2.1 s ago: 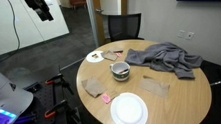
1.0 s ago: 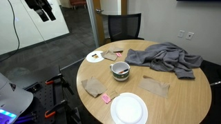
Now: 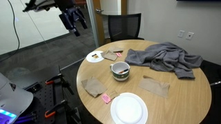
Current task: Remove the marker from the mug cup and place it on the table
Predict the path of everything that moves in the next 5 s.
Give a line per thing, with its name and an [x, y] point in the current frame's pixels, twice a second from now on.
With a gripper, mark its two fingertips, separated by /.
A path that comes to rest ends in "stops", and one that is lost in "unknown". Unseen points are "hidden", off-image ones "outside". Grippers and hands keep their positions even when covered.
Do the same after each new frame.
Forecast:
gripper: [80, 35]/[86, 28] [94, 41]/[99, 34] [106, 50]/[110, 42] [111, 58]/[114, 50] [113, 64]/[116, 56] [113, 66]/[117, 58] [115, 66]/[119, 59] [118, 68]/[120, 63] [120, 71]/[122, 66] [123, 71]/[125, 67] [125, 73]/[126, 68]

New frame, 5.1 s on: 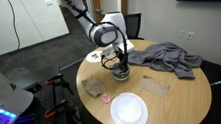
orange and black marker: [123, 72] [124, 69] [126, 64] [122, 50] [109, 43] [100, 43] [97, 50] [95, 57] [95, 60] [95, 63] [97, 67]
gripper: [125, 72]/[126, 69] [126, 70]/[127, 69] [129, 63]/[130, 62] [126, 50]/[126, 48] [113, 40]/[113, 39] [102, 41]/[102, 40] [100, 49]/[99, 48] [98, 57]/[97, 56] [98, 61]/[97, 60] [97, 62]/[96, 61] [99, 63]/[96, 61]

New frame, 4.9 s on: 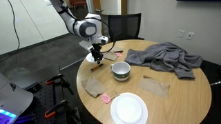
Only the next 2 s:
gripper: [99, 63]/[96, 61] [103, 59]/[97, 55] [104, 47]/[98, 43] [103, 37]/[96, 33] [102, 37]/[96, 32]

